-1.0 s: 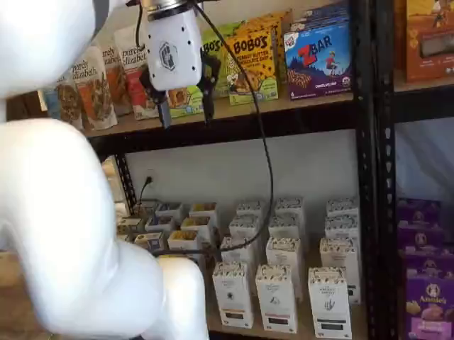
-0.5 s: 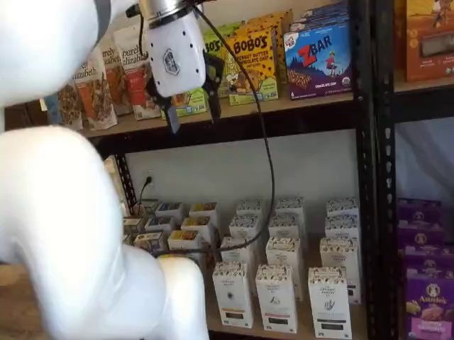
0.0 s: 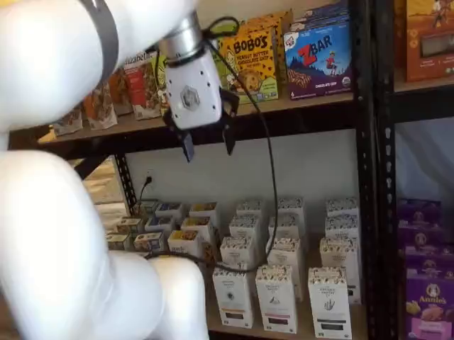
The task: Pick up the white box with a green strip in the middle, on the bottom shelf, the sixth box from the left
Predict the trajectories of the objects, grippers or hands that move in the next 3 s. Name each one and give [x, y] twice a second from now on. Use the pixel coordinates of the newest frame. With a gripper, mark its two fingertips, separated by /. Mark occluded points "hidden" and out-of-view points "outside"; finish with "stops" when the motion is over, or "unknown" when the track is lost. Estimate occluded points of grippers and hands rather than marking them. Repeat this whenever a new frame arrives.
gripper: [192, 154]/[229, 147] [212, 184]/[247, 177] [226, 213]/[260, 208] [238, 238]/[271, 234] [254, 258]/[286, 255] [268, 271]/[299, 268] [278, 273]/[308, 270]

